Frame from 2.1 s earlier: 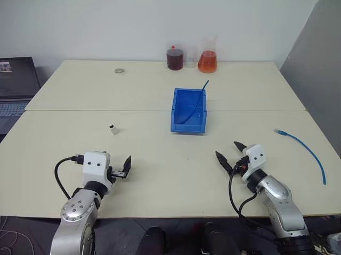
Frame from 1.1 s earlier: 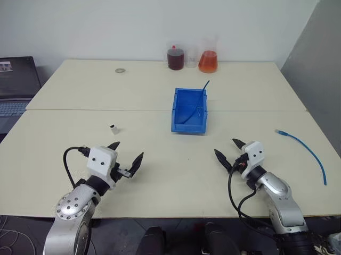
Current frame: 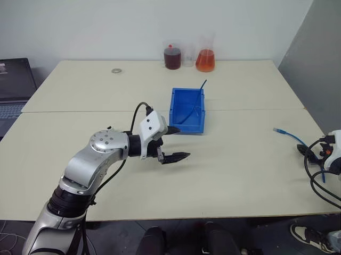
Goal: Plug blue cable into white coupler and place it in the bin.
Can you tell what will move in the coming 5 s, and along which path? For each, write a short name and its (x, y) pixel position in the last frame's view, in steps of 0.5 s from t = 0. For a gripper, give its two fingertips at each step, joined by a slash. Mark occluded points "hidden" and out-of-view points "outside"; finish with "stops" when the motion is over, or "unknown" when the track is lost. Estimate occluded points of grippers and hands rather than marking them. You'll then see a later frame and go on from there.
blue ethernet cable: (307, 149) (304, 147) (299, 145) (280, 144) (253, 152) (225, 161) (203, 167) (201, 167) (201, 167) (204, 168) (211, 151)
left gripper: (181, 131)/(190, 154) (187, 134)/(194, 159) (188, 134)/(195, 159) (177, 135)/(184, 158) (164, 143)/(173, 164) (150, 150)/(161, 169) (142, 156)/(154, 173) (156, 154)/(164, 173) (163, 153)/(168, 174) (170, 167)/(172, 173) (175, 157)/(176, 160)
right gripper: (297, 145)/(315, 142) (295, 149)/(310, 147) (300, 148)/(302, 147) (280, 145)/(281, 143) (253, 152)/(254, 146) (225, 160)/(227, 149) (204, 169)/(206, 153) (204, 185)/(206, 162) (204, 186)/(207, 161) (202, 184)/(205, 160) (197, 183)/(202, 159)

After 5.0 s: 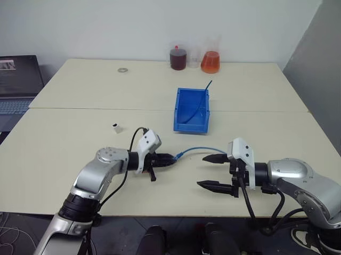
blue ethernet cable: (211, 151) (223, 141) (228, 141) (228, 142) (227, 142) (228, 142) (233, 141) (234, 141) (231, 140) stops
left gripper: (175, 157)/(176, 160) (179, 152)/(180, 155) (181, 152)/(181, 155) (180, 154)/(180, 158) (180, 155)/(181, 160) (172, 152)/(176, 165) (146, 144)/(160, 159) (110, 135)/(135, 139) (93, 134)/(122, 130) (97, 135)/(123, 128) (102, 133)/(125, 125)
right gripper: (197, 183)/(202, 159) (188, 171)/(196, 152) (180, 161)/(188, 145) (178, 157)/(184, 146) (179, 154)/(181, 149) (182, 153)/(183, 150) (189, 151)/(191, 147) (193, 149)/(194, 146) (191, 148)/(192, 145) stops

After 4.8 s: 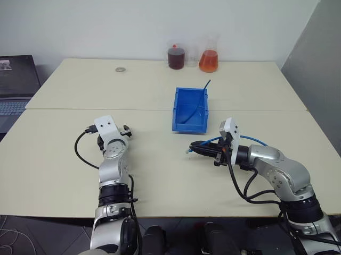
blue ethernet cable: (230, 138) (230, 138) (231, 138) (237, 140) (243, 143) (234, 142) (224, 147) (219, 149) (218, 150) (216, 150) (214, 148)
white coupler: hidden hidden hidden hidden (170, 155) (174, 168) (178, 172) (178, 173) stops
left gripper: (101, 134)/(125, 126) (103, 131)/(126, 124) (111, 131)/(118, 128) (141, 142)/(146, 145) (172, 153)/(175, 161) (179, 168)/(178, 177) (182, 172)/(181, 181) stops
right gripper: (189, 147)/(191, 143) (189, 147)/(191, 143) (190, 147)/(192, 143) (195, 151)/(196, 147) (199, 154)/(201, 150) (190, 156)/(191, 152) (181, 166)/(182, 161) (179, 169)/(180, 164) (178, 170)/(179, 165) (178, 171)/(179, 166) (176, 172)/(176, 168)

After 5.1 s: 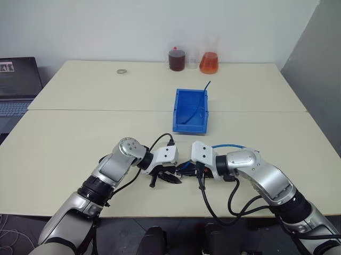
blue ethernet cable: (213, 148) (210, 148) (208, 149) (206, 152) (203, 152) (200, 152) (198, 152) (195, 152) (200, 150) (222, 127) (221, 93)
white coupler: (177, 175) (177, 177) (175, 178) (173, 181) (172, 182) (171, 183) (170, 183) (166, 184) (167, 184) (183, 150) (184, 113)
left gripper: (181, 175)/(182, 183) (180, 176)/(181, 185) (179, 178)/(180, 186) (176, 180)/(177, 189) (176, 181)/(177, 190) (175, 182)/(176, 190) (174, 182)/(175, 190) (173, 178)/(176, 191) (171, 168)/(172, 190) (150, 147)/(160, 165) (148, 125)/(162, 140)
right gripper: (176, 172)/(176, 168) (174, 174)/(175, 169) (174, 176)/(174, 172) (171, 178)/(172, 174) (170, 180)/(170, 175) (169, 180)/(169, 176) (168, 180)/(168, 176) (164, 182)/(164, 177) (165, 180)/(165, 176) (184, 143)/(186, 139) (186, 106)/(188, 103)

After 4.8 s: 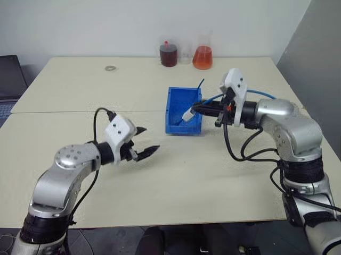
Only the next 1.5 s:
blue ethernet cable: (229, 95) (208, 90) (194, 96) (189, 99)
white coupler: (188, 115) (179, 111) (180, 119) (181, 122)
left gripper: (147, 129)/(160, 146) (150, 119)/(165, 133) (155, 119)/(170, 133) (156, 120)/(170, 133)
right gripper: (191, 108)/(193, 104) (179, 104)/(181, 101) (205, 78)/(223, 74) (224, 61)/(249, 58)

